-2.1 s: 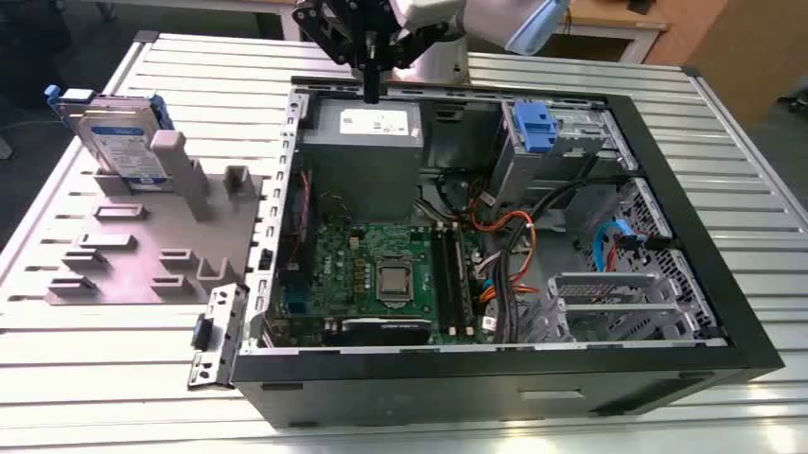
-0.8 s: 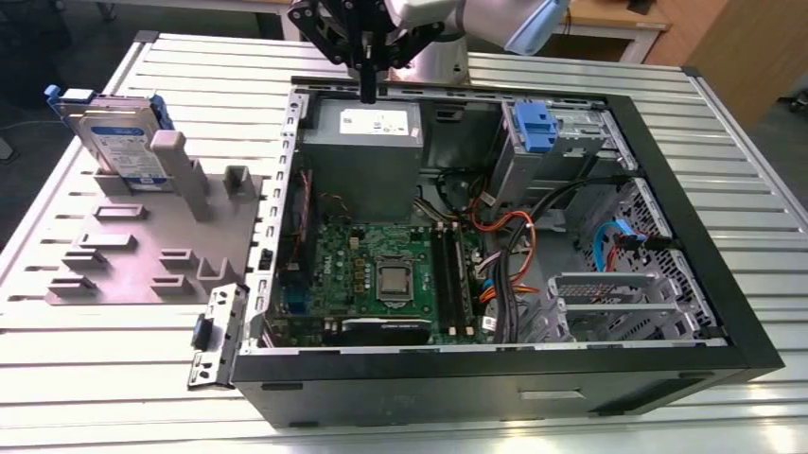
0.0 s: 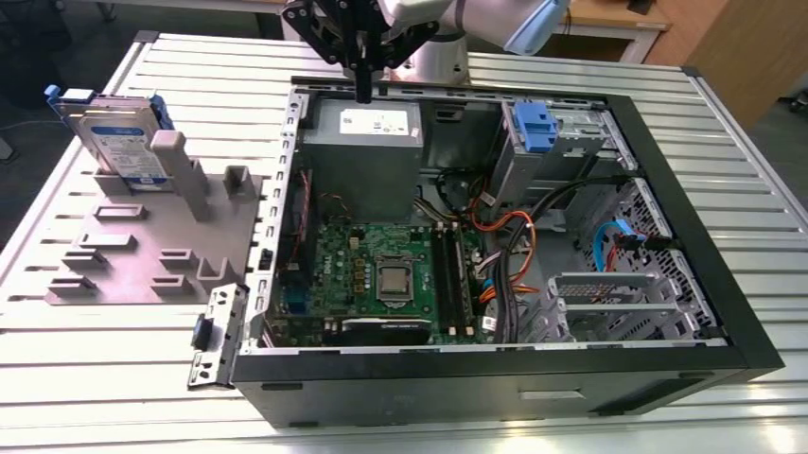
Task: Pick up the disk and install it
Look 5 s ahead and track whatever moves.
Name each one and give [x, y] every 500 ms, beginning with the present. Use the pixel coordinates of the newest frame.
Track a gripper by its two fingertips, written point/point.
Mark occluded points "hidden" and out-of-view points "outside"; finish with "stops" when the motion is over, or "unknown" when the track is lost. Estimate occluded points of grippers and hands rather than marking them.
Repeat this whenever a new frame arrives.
gripper: [369, 100]/[369, 100] [369, 100]/[369, 100] [369, 100]/[368, 100] [365, 100]/[364, 100] [357, 100]/[357, 100] stops

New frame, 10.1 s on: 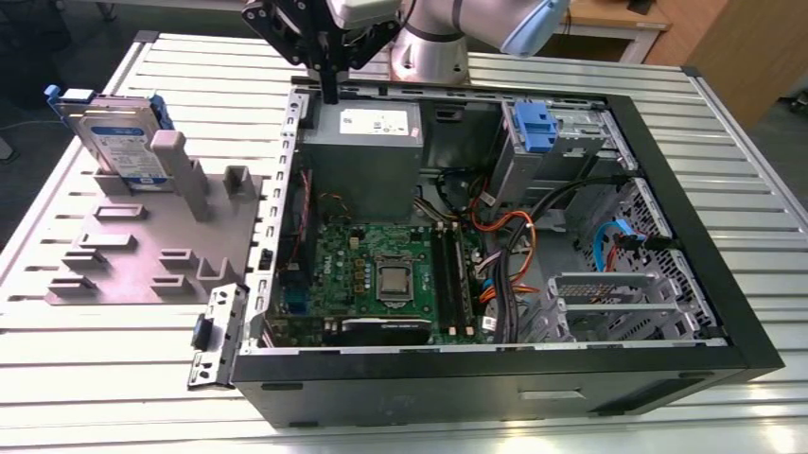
gripper: [338, 101]/[337, 101] [337, 101]/[336, 101] [335, 101]/[334, 101] [333, 101]/[332, 101] [332, 101]/[331, 101] [330, 101]/[329, 101] [330, 101]/[329, 101] [327, 101]/[326, 101] [320, 99]/[319, 99] [312, 99]/[312, 99] [311, 99]/[310, 99]

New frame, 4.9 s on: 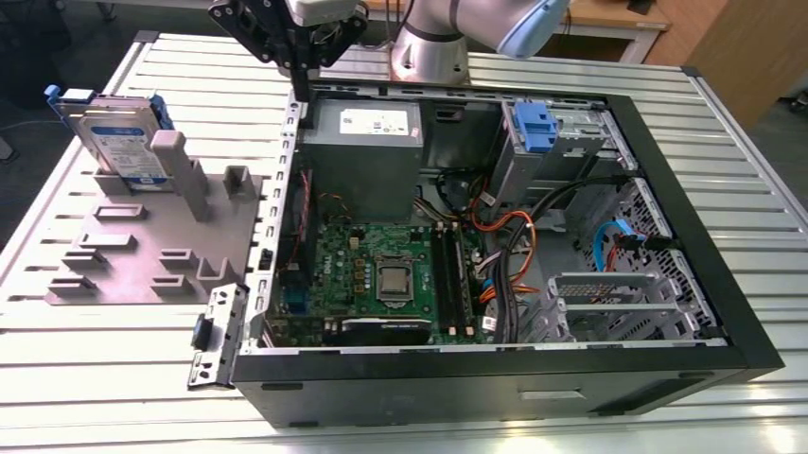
gripper: [311, 99]/[310, 99] [311, 99]/[310, 99] [311, 99]/[310, 99] [306, 99]/[306, 99] [299, 98]/[298, 98] [291, 98]/[290, 98] [283, 97]/[282, 97] [278, 94]/[278, 94] stops

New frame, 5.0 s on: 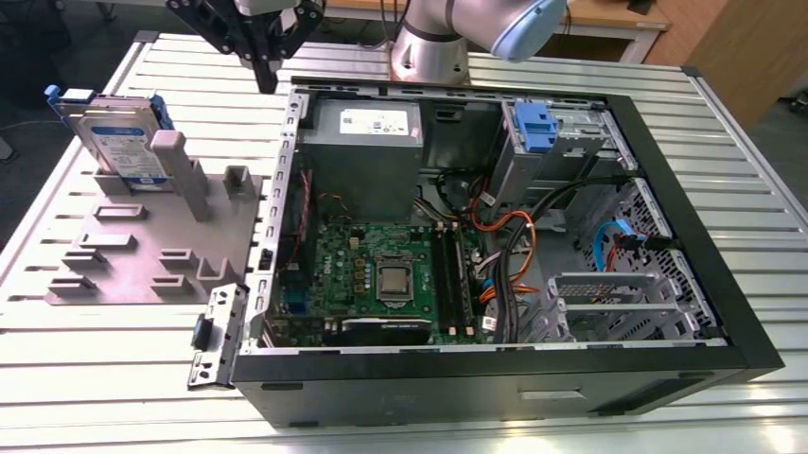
gripper: [276, 91]/[275, 91] [272, 91]/[271, 91] [266, 90]/[265, 90] [260, 90]/[259, 90] [254, 90]/[253, 90] [252, 90]/[251, 89] [252, 90]/[251, 89] [251, 89]/[250, 89] [245, 89]/[244, 89] [236, 85]/[236, 85] [234, 85]/[234, 85]

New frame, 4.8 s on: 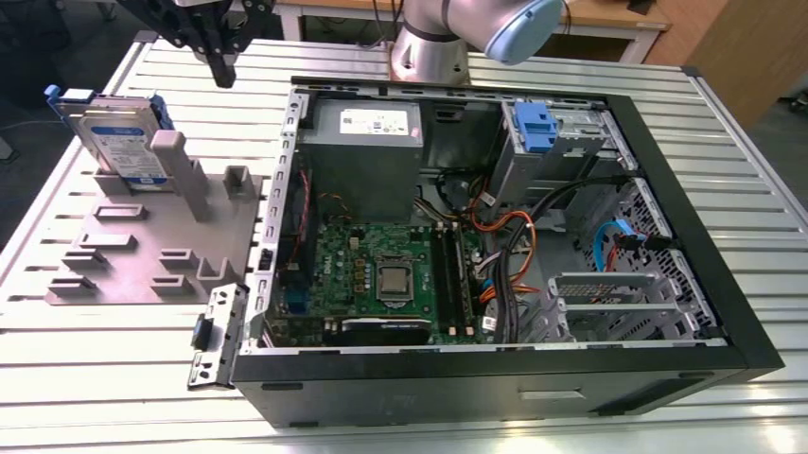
gripper: [234, 85]/[234, 85] [234, 85]/[233, 85] [234, 85]/[233, 85] [230, 85]/[229, 85] [221, 84]/[221, 84] [220, 84]/[219, 84] [219, 84]/[219, 84] [216, 84]/[215, 84] [206, 83]/[206, 83] [193, 79]/[192, 79] [175, 79]/[175, 79]

